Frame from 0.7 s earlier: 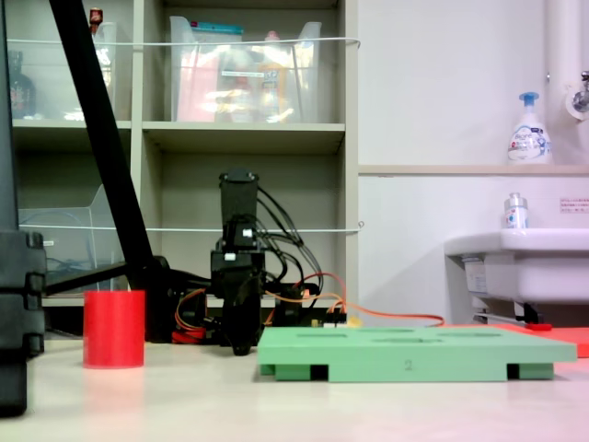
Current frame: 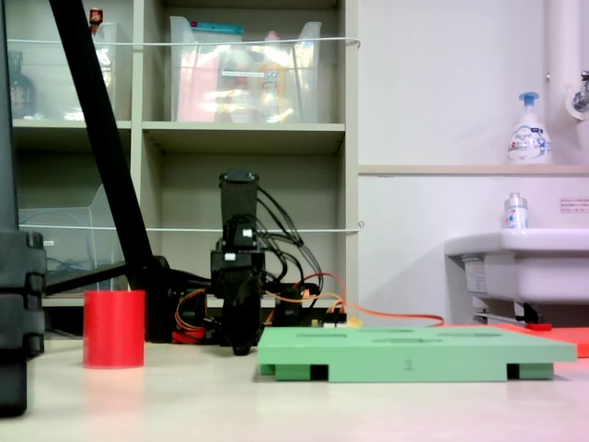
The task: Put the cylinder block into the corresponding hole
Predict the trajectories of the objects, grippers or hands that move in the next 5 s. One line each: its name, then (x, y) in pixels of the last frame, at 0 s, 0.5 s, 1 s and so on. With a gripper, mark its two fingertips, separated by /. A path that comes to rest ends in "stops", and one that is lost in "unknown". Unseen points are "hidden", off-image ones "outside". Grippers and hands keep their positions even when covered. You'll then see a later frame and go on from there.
red cylinder block: (114, 329) (114, 329) (114, 329) (114, 329) (114, 329) (116, 329) (122, 324) (229, 232) (325, 255) (377, 293) (389, 315)
black robot gripper: (238, 353)/(245, 353) (175, 280)/(174, 278) (149, 259)/(144, 257) (168, 304)/(144, 294) (147, 312)/(121, 308) (136, 313)/(112, 311) (139, 311)/(115, 308) (203, 228)/(257, 229) (298, 249)/(359, 247) (359, 286)/(409, 282) (372, 303)/(421, 300)

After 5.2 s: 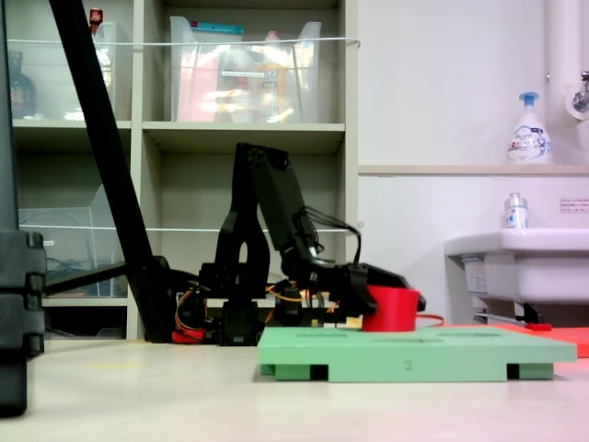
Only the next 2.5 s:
black robot gripper: (372, 308)/(422, 304) (365, 239)/(382, 235) (298, 282)/(303, 280) (237, 353)/(243, 353) (243, 353)/(249, 353) (243, 353)/(249, 353)

